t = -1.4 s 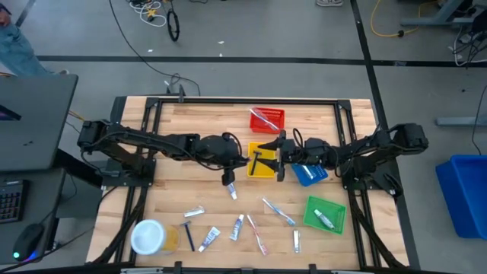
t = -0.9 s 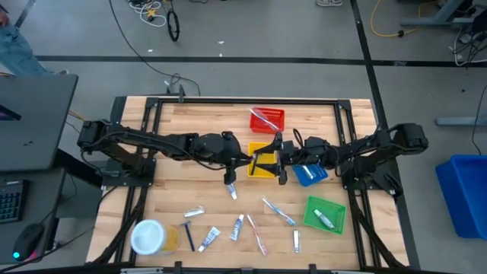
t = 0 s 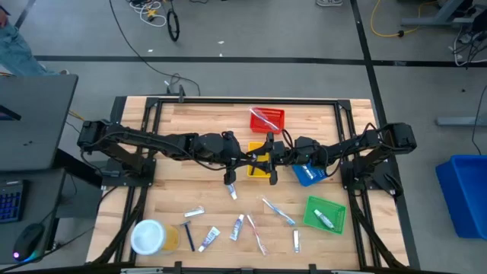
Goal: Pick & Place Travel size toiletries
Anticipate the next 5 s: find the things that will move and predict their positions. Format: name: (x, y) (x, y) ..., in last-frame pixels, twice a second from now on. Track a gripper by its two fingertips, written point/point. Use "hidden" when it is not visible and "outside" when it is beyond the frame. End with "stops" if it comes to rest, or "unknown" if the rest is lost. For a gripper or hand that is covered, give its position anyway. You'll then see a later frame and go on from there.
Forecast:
silver nail clipper: (253, 157) (253, 156) (253, 155) (254, 154) (258, 149) (283, 152) hidden hidden hidden (307, 164) (307, 164)
robot's left gripper: (251, 159)/(251, 162) (251, 156)/(251, 159) (251, 156)/(251, 159) (250, 155)/(251, 160) (247, 155)/(249, 163) (246, 153)/(247, 161) (246, 152)/(248, 160) (246, 152)/(248, 159) (246, 152)/(248, 159) (246, 152)/(248, 159) (243, 169)/(243, 177)
robot's right gripper: (247, 161)/(247, 153) (247, 157)/(247, 152) (248, 157)/(247, 153) (247, 158)/(247, 154) (249, 153)/(249, 150) (282, 149)/(283, 146) (302, 160)/(304, 159) (303, 156)/(306, 154) (298, 155)/(301, 153) (281, 143)/(283, 139) (278, 145)/(280, 141)

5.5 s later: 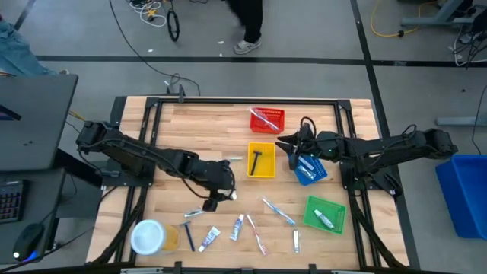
blue razor: (189, 235) (189, 235) (189, 235) (189, 235) (189, 235) (189, 235) (188, 233) (184, 234) (195, 224) (223, 194) (254, 161)
robot's left gripper: (234, 190)/(232, 199) (202, 198)/(204, 205) (193, 207)/(195, 214) (193, 214)/(193, 222) (190, 219)/(191, 228) (187, 217)/(187, 227) (184, 217)/(184, 223) (183, 221)/(183, 223) (194, 214)/(194, 216) (227, 176)/(227, 178) (257, 145)/(257, 147)
robot's right gripper: (275, 142)/(277, 138) (275, 141)/(277, 137) (275, 141)/(277, 137) (275, 141)/(277, 137) (275, 141)/(277, 137) (275, 141)/(277, 137) (275, 141)/(277, 137) (275, 141)/(277, 137) (275, 141)/(277, 137) (275, 142)/(277, 138) (288, 159)/(290, 155)

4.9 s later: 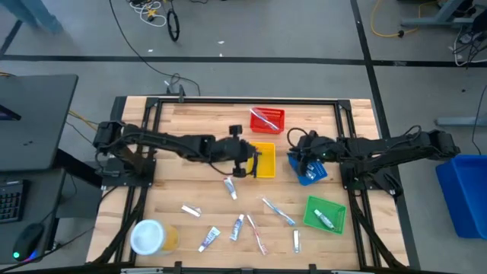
blue razor: (253, 162) (257, 155) (259, 157) (259, 158) (259, 158) (259, 158) (259, 158) (259, 158) (259, 158) (261, 158) (264, 159)
wrapped teal toothbrush: hidden (224, 161) hidden (224, 161) (224, 161) (224, 161) (226, 159) (226, 158) (227, 158) (228, 156) (233, 152)
robot's left gripper: (255, 147)/(255, 149) (257, 144)/(258, 146) (257, 141)/(257, 147) (245, 152)/(245, 159) (221, 158)/(222, 165) (219, 156)/(220, 162) (216, 158)/(217, 165) (220, 154)/(221, 160) (212, 150)/(213, 159) (213, 155)/(214, 161) (214, 156)/(214, 160)
robot's right gripper: (287, 155)/(289, 151) (284, 159)/(285, 154) (284, 159)/(285, 154) (283, 158)/(284, 153) (278, 151)/(279, 146) (276, 156)/(278, 148) stops

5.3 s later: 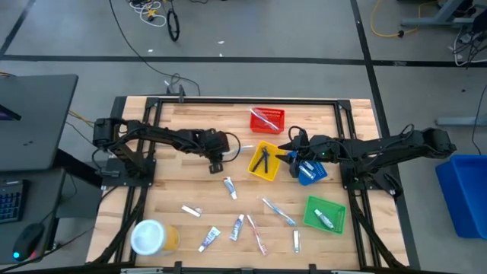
wrapped teal toothbrush: (235, 150) (248, 135) (259, 122) stops
robot's left gripper: (222, 151)/(222, 154) (233, 124)/(233, 128) (245, 119)/(244, 123) (246, 114)/(244, 119) (250, 109)/(247, 117) (229, 111)/(230, 119) (214, 131)/(217, 139) (218, 150)/(219, 158) stops
robot's right gripper: (276, 156)/(278, 148) (276, 156)/(278, 148) (276, 157)/(279, 148) (276, 156)/(278, 148) (276, 156)/(278, 148) (276, 156)/(278, 148) (274, 154)/(276, 146) (267, 158)/(269, 150) (253, 176)/(254, 167) (241, 184)/(243, 173) (252, 202)/(253, 190)

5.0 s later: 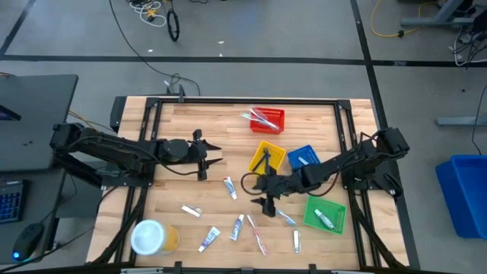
robot's right gripper: (252, 202)/(253, 190) (273, 215)/(276, 205) (275, 216)/(277, 208) (266, 215)/(267, 205) (241, 202)/(242, 189) (225, 194)/(229, 182) (229, 194)/(233, 184) (229, 194)/(233, 185) (232, 195)/(234, 184) (231, 195)/(233, 185) (233, 190)/(233, 185)

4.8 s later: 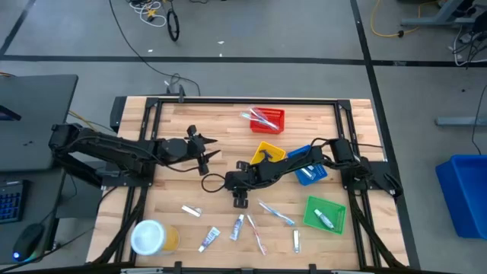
robot's right gripper: (233, 192)/(234, 184) (233, 189)/(233, 186) (248, 187)/(248, 183) (300, 196)/(301, 192) (324, 222)/(326, 218) (322, 220)/(325, 213) (296, 238)/(295, 228) (295, 249)/(289, 240) (302, 243)/(292, 234) (299, 243)/(292, 238) (287, 242)/(285, 239)

